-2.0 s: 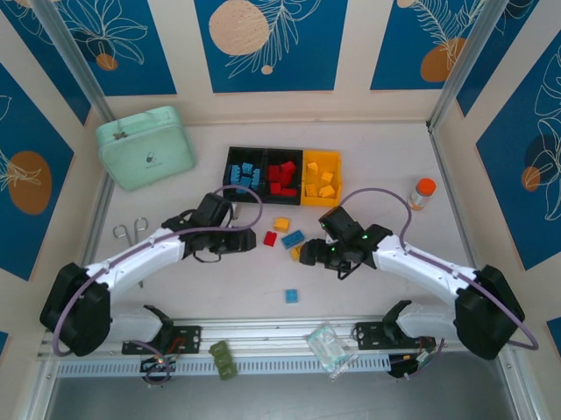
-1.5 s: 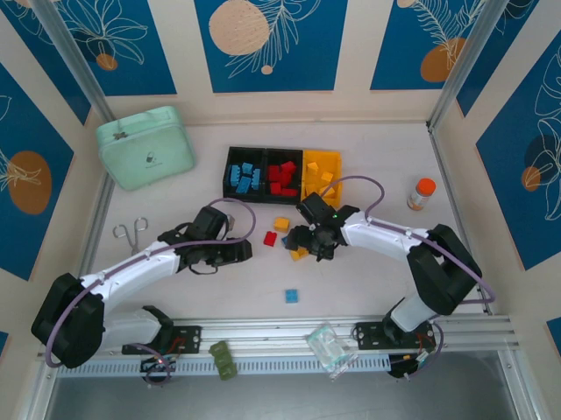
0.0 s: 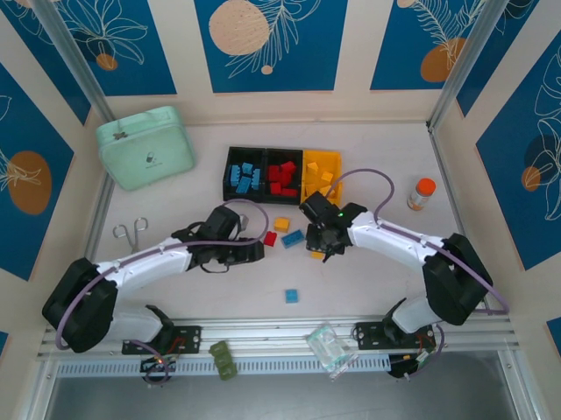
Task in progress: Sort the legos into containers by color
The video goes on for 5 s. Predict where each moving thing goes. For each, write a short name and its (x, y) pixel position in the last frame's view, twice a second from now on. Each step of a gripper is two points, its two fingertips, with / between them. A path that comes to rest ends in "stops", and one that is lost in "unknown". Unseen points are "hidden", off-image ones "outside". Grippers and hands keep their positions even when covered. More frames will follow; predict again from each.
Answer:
yellow rectangular lego brick: (318, 251) hidden (317, 178) (316, 178) (315, 179) hidden (315, 179) stops
robot's left gripper: (247, 257)/(262, 254) (263, 246)/(278, 244) (264, 245)/(279, 243) (264, 247)/(279, 245) (264, 247)/(278, 245) (260, 249)/(276, 246) (266, 269)/(283, 271) (278, 294)/(298, 300) (282, 294)/(292, 298) (272, 269)/(280, 271) (248, 231)/(255, 231)
robot's right gripper: (317, 245)/(323, 246) (327, 198)/(334, 199) (318, 173)/(325, 174) (315, 173)/(322, 174) (313, 170)/(325, 173) (313, 176)/(328, 178) (327, 220)/(343, 224) (341, 246)/(357, 252) (344, 251)/(359, 257) (333, 257)/(347, 264) (314, 259)/(328, 263)

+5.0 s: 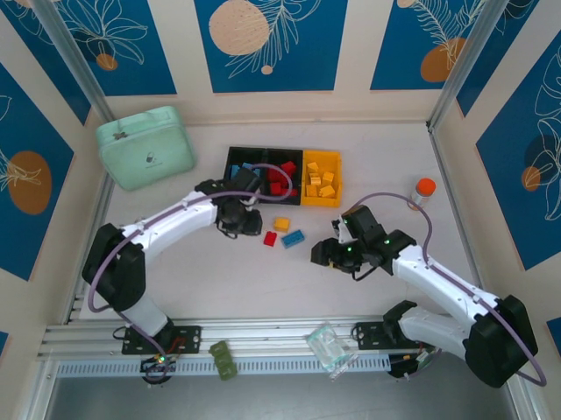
long blue lego brick: (293, 239) (293, 239) (293, 239) (293, 239) (293, 239) (293, 239) (293, 239) (293, 239) (293, 236) (293, 232) (289, 225)
robot's left gripper: (247, 230)/(255, 230) (236, 183)/(243, 183) (242, 166)/(250, 166) (244, 159)/(254, 159) (245, 157)/(259, 156) (236, 179)/(251, 177) (223, 224)/(238, 222) (219, 240)/(234, 236) (223, 239)/(238, 235) (230, 242)/(244, 239) (221, 251)/(236, 245)
robot's right gripper: (314, 259)/(328, 263) (307, 257)/(322, 261) (307, 257)/(322, 261) (307, 259)/(322, 263) (306, 260)/(321, 264) (297, 246)/(319, 252) (282, 236)/(311, 245) (282, 233)/(310, 243) (296, 242)/(311, 248) (305, 245)/(312, 247) (283, 215)/(290, 216)

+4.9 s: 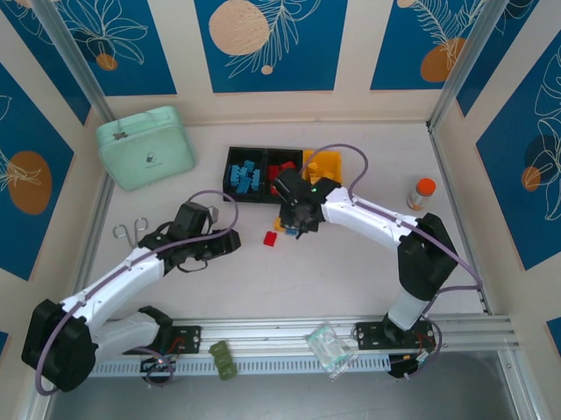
long blue lego brick: (294, 229) (262, 200) (249, 185) (243, 181) stops
robot's left gripper: (224, 248)/(238, 242) (215, 257)/(230, 251) (213, 262)/(228, 255) (213, 265)/(228, 258) (214, 265)/(229, 258) (227, 260)/(243, 255) (247, 248)/(266, 248) (258, 238)/(277, 242) (260, 235)/(276, 240) (265, 237)/(272, 239) (264, 227)/(270, 229)
robot's right gripper: (291, 223)/(298, 224) (259, 198)/(266, 199) (244, 179)/(251, 180) (245, 175)/(258, 177) (252, 182)/(266, 184) (278, 212)/(293, 214) (297, 246)/(316, 249) (314, 256)/(332, 261) (316, 261)/(334, 267) stops

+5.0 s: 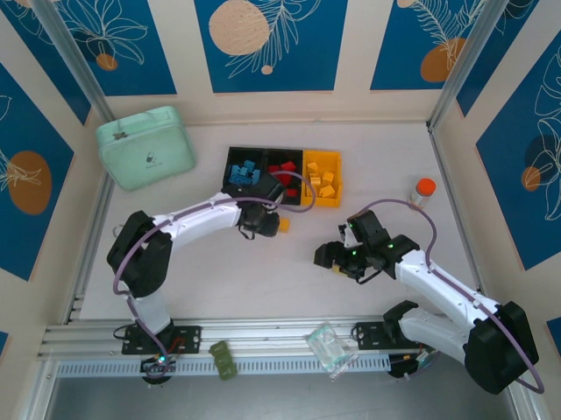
robot's left gripper: (264, 227)/(271, 229) (276, 186)/(283, 187) (283, 177)/(292, 178) (280, 180)/(292, 182) (262, 195)/(276, 196) (230, 233)/(247, 233) (221, 252)/(238, 250) (220, 254)/(238, 252) (221, 254)/(238, 252) (226, 254)/(243, 252) (227, 252)/(244, 249)
robot's right gripper: (317, 262)/(335, 268) (318, 262)/(335, 269) (320, 261)/(336, 268) (320, 262)/(337, 269) (313, 255)/(332, 261) (286, 233)/(309, 238) (273, 220)/(298, 224) (276, 223)/(292, 225) (279, 223)/(288, 224) (284, 219)/(293, 220) (278, 218)/(302, 220)

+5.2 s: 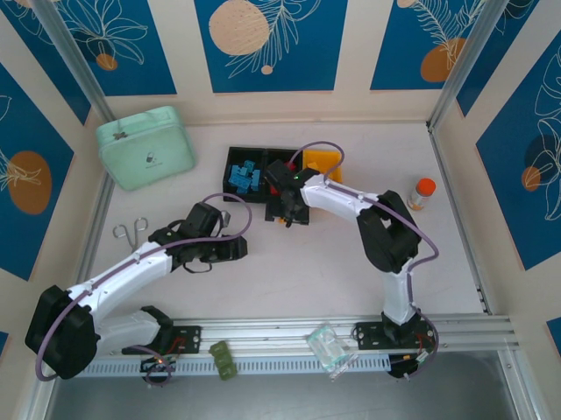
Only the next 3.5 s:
yellow square lego brick: (285, 217) hidden hidden hidden hidden (325, 166) stops
robot's left gripper: (227, 252)/(244, 249) (226, 253)/(243, 251) (235, 250)/(251, 247) (254, 237)/(270, 235) (259, 230)/(275, 228) (249, 228)/(268, 225) (194, 211)/(224, 206) (150, 212)/(182, 207)
robot's right gripper: (276, 218)/(298, 220) (281, 215)/(290, 216) (300, 213)/(310, 213) (321, 177)/(330, 179) (319, 159)/(332, 162) (320, 169)/(341, 173) (338, 190)/(366, 197) (367, 206)/(399, 212)

